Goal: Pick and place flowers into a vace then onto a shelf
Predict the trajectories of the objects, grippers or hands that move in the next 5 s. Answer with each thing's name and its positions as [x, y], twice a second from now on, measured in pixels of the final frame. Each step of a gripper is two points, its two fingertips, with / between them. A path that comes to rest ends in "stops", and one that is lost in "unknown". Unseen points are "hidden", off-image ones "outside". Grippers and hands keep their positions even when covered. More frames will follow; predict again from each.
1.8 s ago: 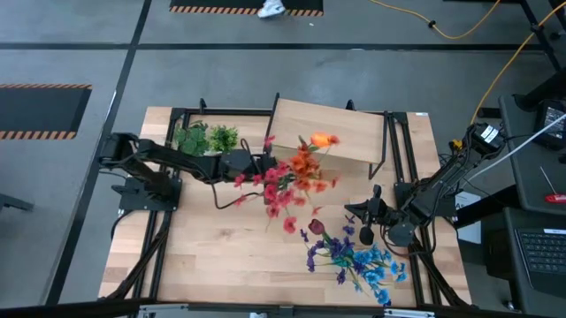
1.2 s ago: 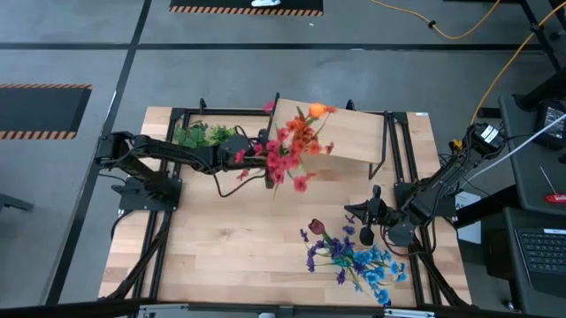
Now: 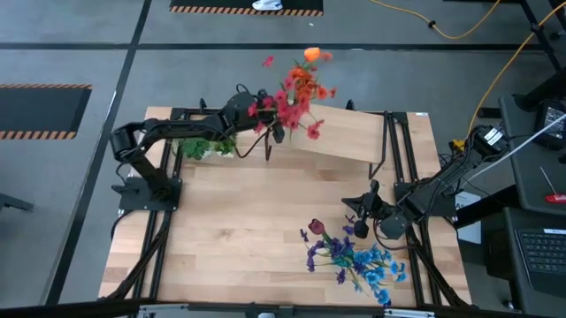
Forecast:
red and orange flowers in clear vase: [294, 95] [308, 91] stops
robot's left gripper: [293, 107]/[296, 114] [300, 104]/[303, 110] [298, 104]/[302, 112] [297, 104]/[302, 115] [285, 113]/[289, 124] [275, 152]/[275, 153] [266, 178]/[266, 178] [264, 187]/[264, 187] stops
robot's right gripper: [342, 201]/[342, 201] [343, 200]/[343, 200] [342, 200]/[342, 200] [342, 201]/[342, 200] [342, 201]/[342, 200] [344, 212]/[344, 212] [361, 233]/[361, 233] [364, 248]/[364, 248] [358, 252]/[357, 250] [358, 256]/[354, 245] [359, 260]/[353, 244]

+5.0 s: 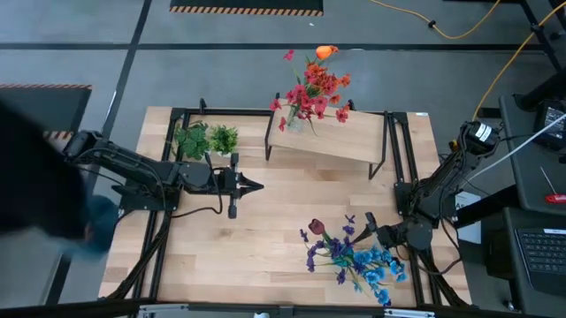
blue and purple flowers in teal vase: [353, 259] [353, 259] [351, 260] [349, 257] [346, 255] [344, 255] [343, 256] [344, 254] [349, 246] [357, 217] [366, 184]
robot's right gripper: [359, 260]/[353, 244] [351, 261]/[346, 245] [344, 266]/[340, 250] [340, 261]/[337, 245] [339, 261]/[337, 244] [334, 261]/[332, 245] [334, 260]/[332, 247] [334, 259]/[332, 250] [339, 256]/[337, 246] [337, 230]/[336, 220] [344, 198]/[345, 189]

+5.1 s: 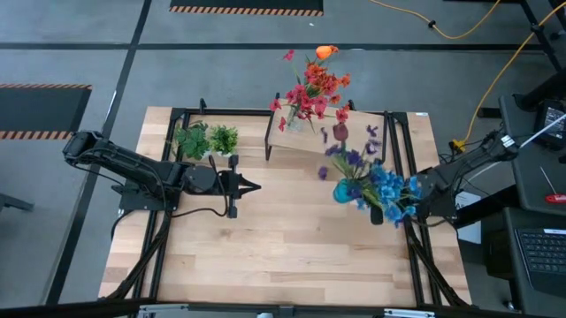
blue and purple flowers in teal vase: [368, 178] [373, 148] [381, 123] [392, 119] [393, 120] [395, 119] [393, 116] [386, 109] [384, 101] [377, 97] [370, 94]
robot's right gripper: [345, 194]/[346, 185] [356, 160]/[360, 152] [369, 139]/[375, 133] [369, 134]/[375, 127] [371, 138]/[377, 131] [377, 138]/[383, 132] [376, 134]/[382, 129] [371, 129]/[377, 124] [369, 120]/[376, 115] [365, 111]/[372, 107] [356, 114]/[363, 111]

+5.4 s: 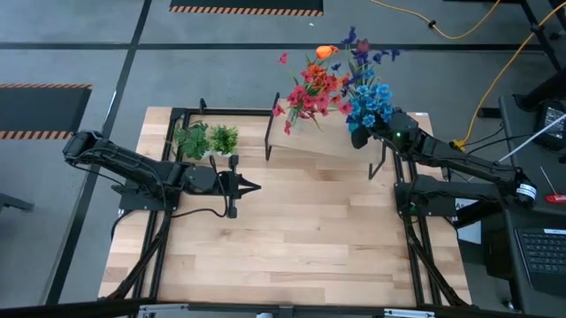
robot's left gripper: [261, 187]/[261, 188] [261, 187]/[261, 188] [261, 188]/[261, 188] [261, 187]/[261, 188] [261, 187]/[261, 188] [262, 182]/[262, 182] [255, 170]/[255, 170] [238, 169]/[238, 169] [227, 170]/[227, 171] [225, 170]/[225, 170] [224, 161]/[224, 161]
robot's right gripper: [356, 115]/[363, 112] [357, 116]/[363, 112] [354, 117]/[366, 111] [353, 120]/[366, 113] [366, 127]/[378, 119] [374, 134]/[376, 132] [363, 154]/[364, 154] [342, 179]/[342, 179] [336, 187]/[336, 187] [337, 194]/[337, 194] [342, 184]/[342, 184]

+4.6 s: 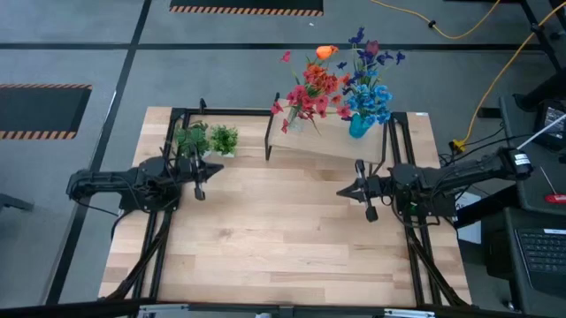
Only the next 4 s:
robot's right gripper: [337, 195]/[337, 194] [345, 183]/[345, 182] [347, 182]/[347, 182] [347, 179]/[347, 178] [347, 179]/[347, 178] [350, 188]/[350, 187] [355, 198]/[354, 197] stops

